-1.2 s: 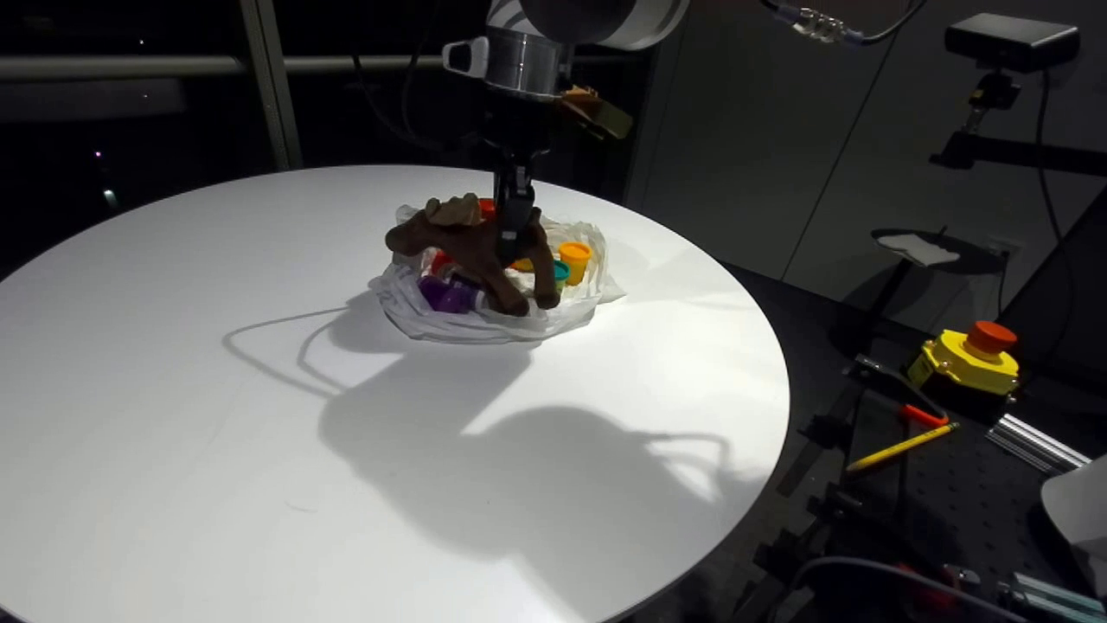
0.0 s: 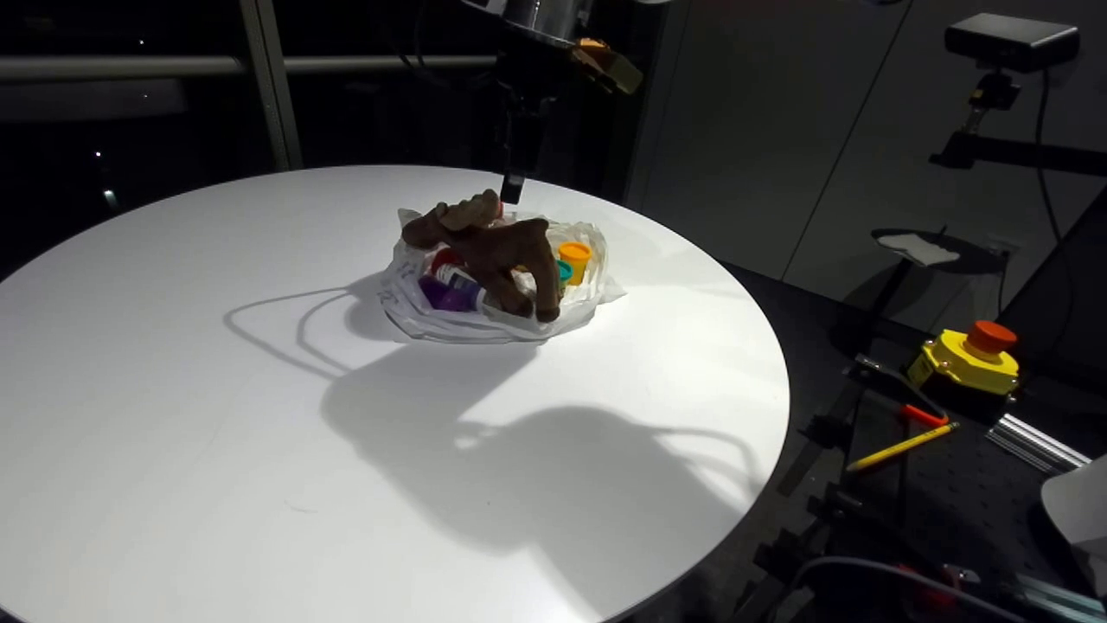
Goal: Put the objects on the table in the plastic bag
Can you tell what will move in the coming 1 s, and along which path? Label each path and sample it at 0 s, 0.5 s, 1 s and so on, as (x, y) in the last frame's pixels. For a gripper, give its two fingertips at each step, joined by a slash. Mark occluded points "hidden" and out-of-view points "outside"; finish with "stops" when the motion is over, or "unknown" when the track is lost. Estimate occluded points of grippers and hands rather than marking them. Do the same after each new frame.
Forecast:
gripper: (499, 173)/(509, 201) (511, 120)/(494, 141) (522, 55)/(475, 77)

